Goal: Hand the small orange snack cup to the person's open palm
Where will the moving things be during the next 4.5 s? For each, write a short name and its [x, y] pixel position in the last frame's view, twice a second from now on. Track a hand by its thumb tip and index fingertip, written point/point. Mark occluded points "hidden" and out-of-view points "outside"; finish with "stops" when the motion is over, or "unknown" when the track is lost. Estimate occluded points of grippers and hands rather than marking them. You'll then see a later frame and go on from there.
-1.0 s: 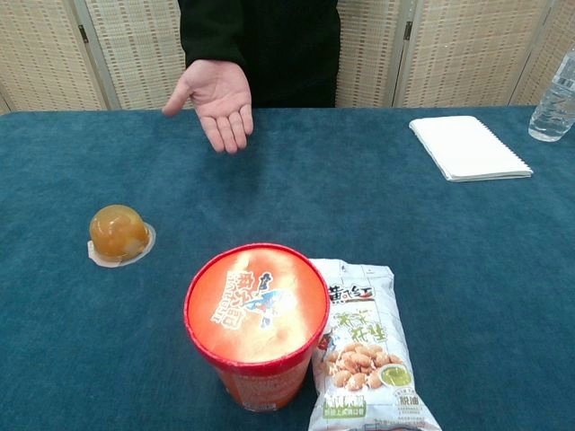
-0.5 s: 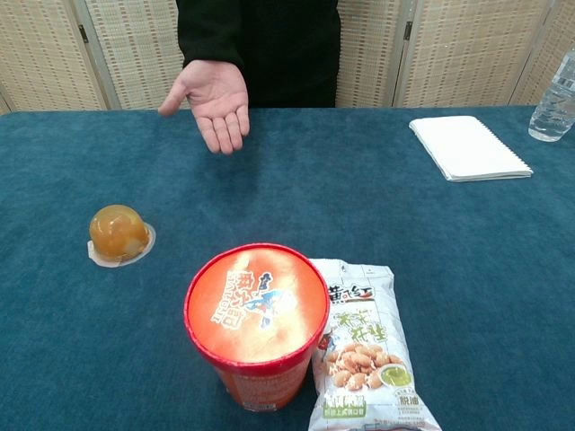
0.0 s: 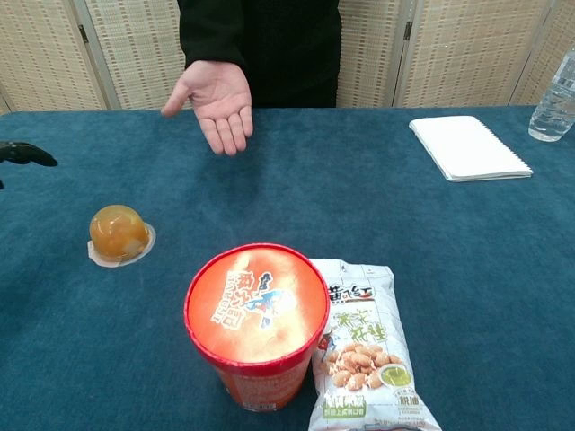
small orange jelly cup: [120, 235] [120, 235] [120, 235] [117, 233] [95, 189] [151, 117] [199, 95] [200, 88] [212, 96] [220, 102]
left five-fingered robot hand: [0, 239]/[57, 164] [69, 256]/[120, 184] [107, 258]/[144, 210] [116, 252]/[137, 214] [97, 212]/[119, 168] [157, 140]/[173, 96] [207, 116]/[221, 73] [207, 111]/[223, 68] [213, 106]/[245, 35] [170, 119]/[219, 20]
human hand on the right: [164, 114]/[219, 153] [187, 117]/[221, 155] [182, 120]/[222, 156] [164, 124]/[220, 158] [152, 126]/[206, 162] [139, 118]/[192, 157] [134, 116]/[189, 148] [143, 116]/[191, 138] [160, 121]/[204, 143] [167, 122]/[212, 148]

